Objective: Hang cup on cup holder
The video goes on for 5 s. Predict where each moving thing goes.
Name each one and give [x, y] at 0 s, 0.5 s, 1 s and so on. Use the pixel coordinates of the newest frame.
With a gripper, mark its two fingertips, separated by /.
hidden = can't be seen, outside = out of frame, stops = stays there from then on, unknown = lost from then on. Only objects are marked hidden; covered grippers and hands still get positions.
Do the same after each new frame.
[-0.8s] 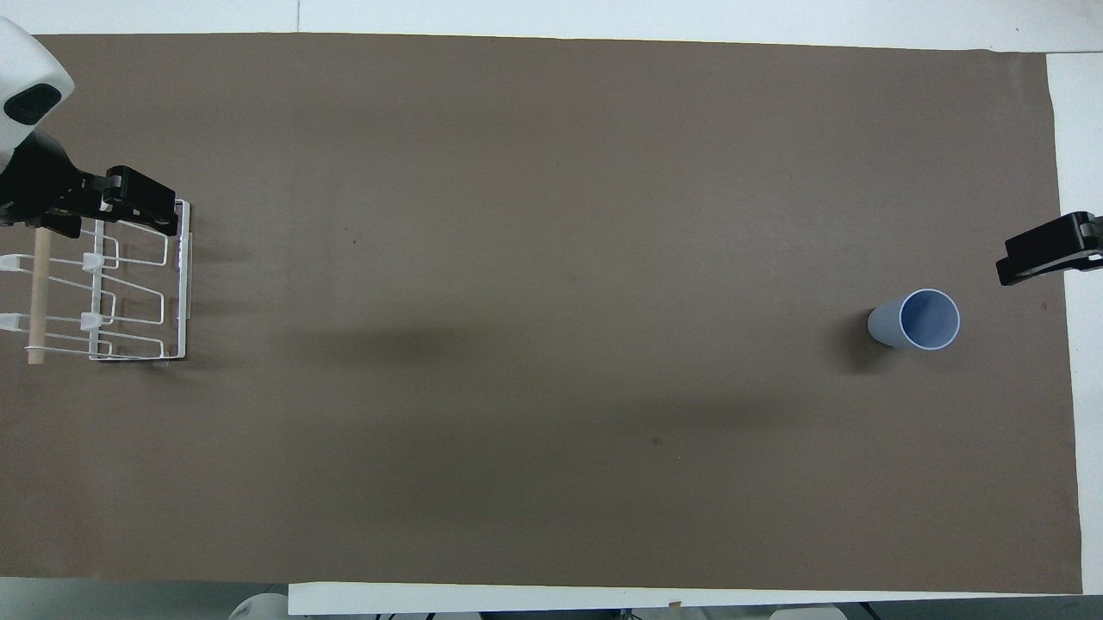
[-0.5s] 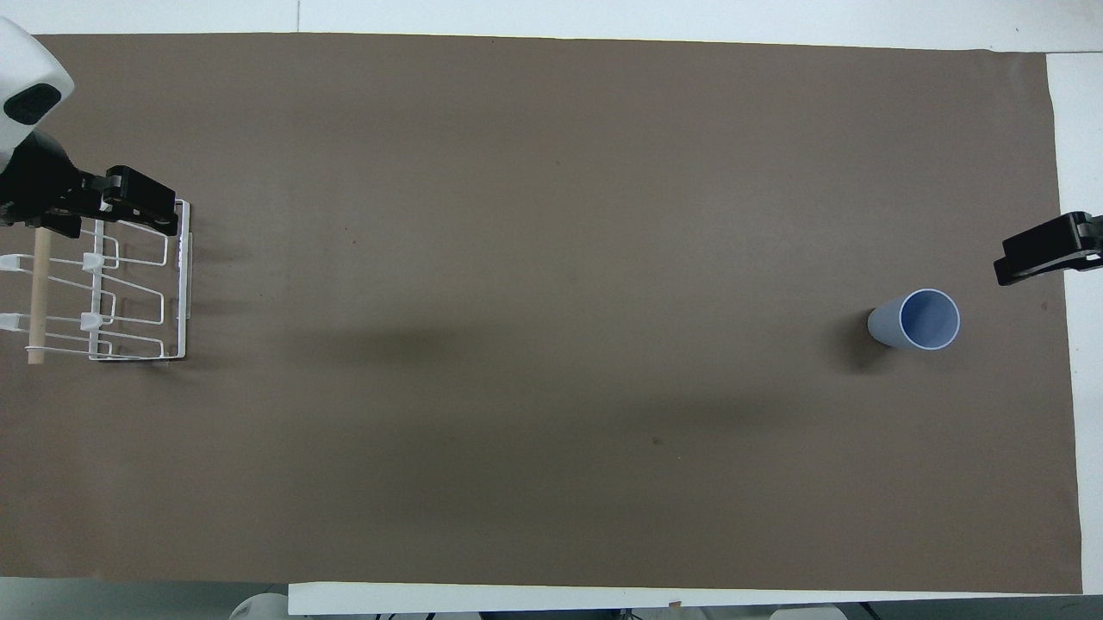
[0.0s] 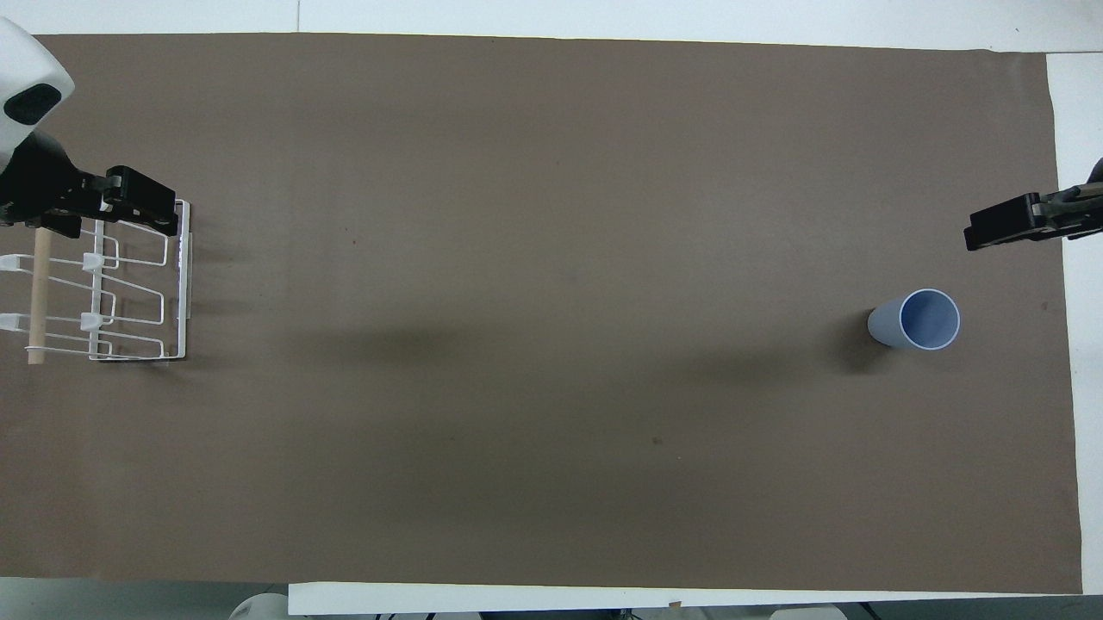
blue cup: [913, 320] [913, 320] [913, 320] [913, 320] [911, 319] [838, 300] [643, 252] [488, 250] [441, 270] [418, 281] [415, 281]
robot's left gripper: [166, 224]/[75, 226] [169, 226]/[78, 229] [172, 231]/[82, 234] [177, 235]/[87, 244] [177, 234]/[87, 250] [176, 220]/[89, 253] [205, 175]/[150, 247] [266, 167]/[244, 258] [346, 183]/[333, 275] [396, 231]/[380, 320] [403, 250]/[392, 318]
robot's right gripper: [1071, 227]/[976, 238] [1023, 261]/[959, 283] [994, 285]/[939, 306] [962, 299]/[929, 312] [942, 308]/[938, 309] [874, 293]/[872, 294] [671, 262]/[669, 261] [528, 270]/[525, 268] [484, 294]/[481, 292] [461, 304]/[459, 302] [462, 302]/[460, 300]

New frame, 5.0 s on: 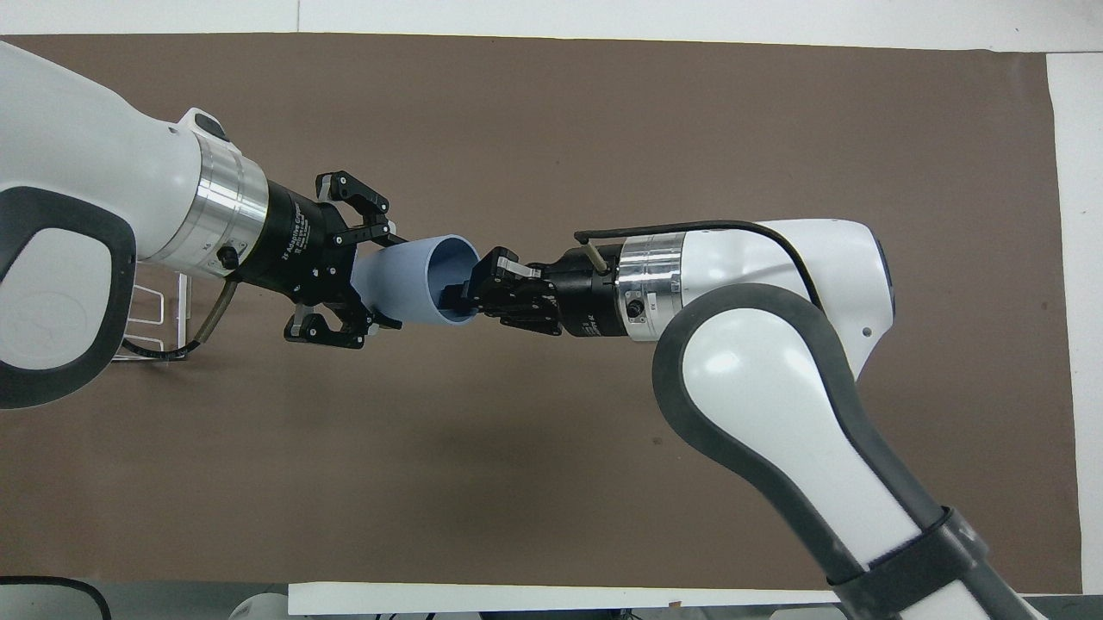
blue cup: [415, 281] [358, 263] [230, 241] hidden [83, 169] [57, 175] [117, 198] hidden [128, 222] stops
robot's left gripper: [403, 250]/[392, 318] [339, 232]/[330, 297] [193, 203]/[177, 263] [111, 169]/[91, 229] [76, 142]/[63, 200] [39, 145]/[28, 204] [72, 144]/[54, 215] [74, 143]/[56, 214] [22, 143]/outside [48, 186]/outside [108, 224]/[17, 233]
robot's right gripper: [462, 302]/[460, 300] [527, 278]/[497, 254] [744, 254]/[679, 245] [1055, 277]/[959, 280] outside/[1007, 252] outside/[1002, 249] outside/[1003, 258] outside/[999, 265] stops

